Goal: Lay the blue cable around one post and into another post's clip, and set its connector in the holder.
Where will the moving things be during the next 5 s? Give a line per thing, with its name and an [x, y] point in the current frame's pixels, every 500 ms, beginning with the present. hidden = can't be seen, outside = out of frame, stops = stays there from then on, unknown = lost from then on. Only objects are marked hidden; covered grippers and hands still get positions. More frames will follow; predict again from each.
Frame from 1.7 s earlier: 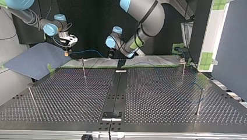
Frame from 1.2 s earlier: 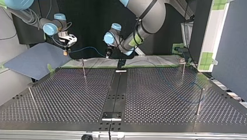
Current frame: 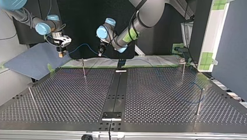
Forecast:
robot's left gripper: [100, 55] [100, 55] [100, 56] [101, 58] [101, 61] [100, 60] [100, 61] stops
robot's right gripper: [63, 54] [61, 56] [59, 57] [57, 57] [55, 57] [55, 58] [54, 58] stops

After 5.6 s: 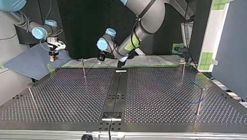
robot's left gripper: [99, 63] [98, 59] [97, 57] [95, 56] [94, 54] [94, 54] [94, 54] [94, 55] [96, 57] [100, 53] [104, 48]
robot's right gripper: [54, 59] [56, 59] [57, 60] [57, 60] [58, 60] [58, 60] [58, 60] [58, 60] [58, 60] stops

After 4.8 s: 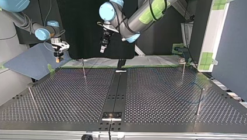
blue cable: [151, 70] [151, 70] [151, 70] [151, 70] [151, 70] [151, 70] [150, 70] [150, 71] [146, 71] [142, 72] [139, 72]
robot's left gripper: [102, 50] [107, 45] [112, 42] [120, 41] [126, 35] [133, 30] [135, 32] stops
robot's right gripper: [60, 60] [60, 60] [60, 60] [61, 60] [61, 60] [62, 60] [62, 60] [57, 63] [54, 68] [47, 74] [47, 74]

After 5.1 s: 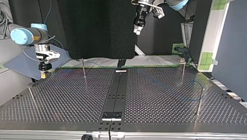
blue cable: [138, 72] [136, 72] [133, 72] [131, 72] [130, 71] [130, 71] [130, 71] [130, 71] stops
robot's left gripper: [137, 33] [137, 33] [137, 33] [138, 33] [138, 34] [140, 34] [141, 35] stops
robot's right gripper: [46, 75] [43, 77] [36, 79] [32, 77] [28, 75] [27, 77] [25, 78] [28, 78] [30, 80] [31, 81] [32, 81]

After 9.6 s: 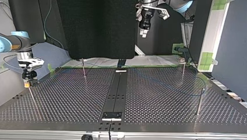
robot's left gripper: [143, 35] [143, 35] [143, 35] [143, 35] [141, 37] [140, 41] stops

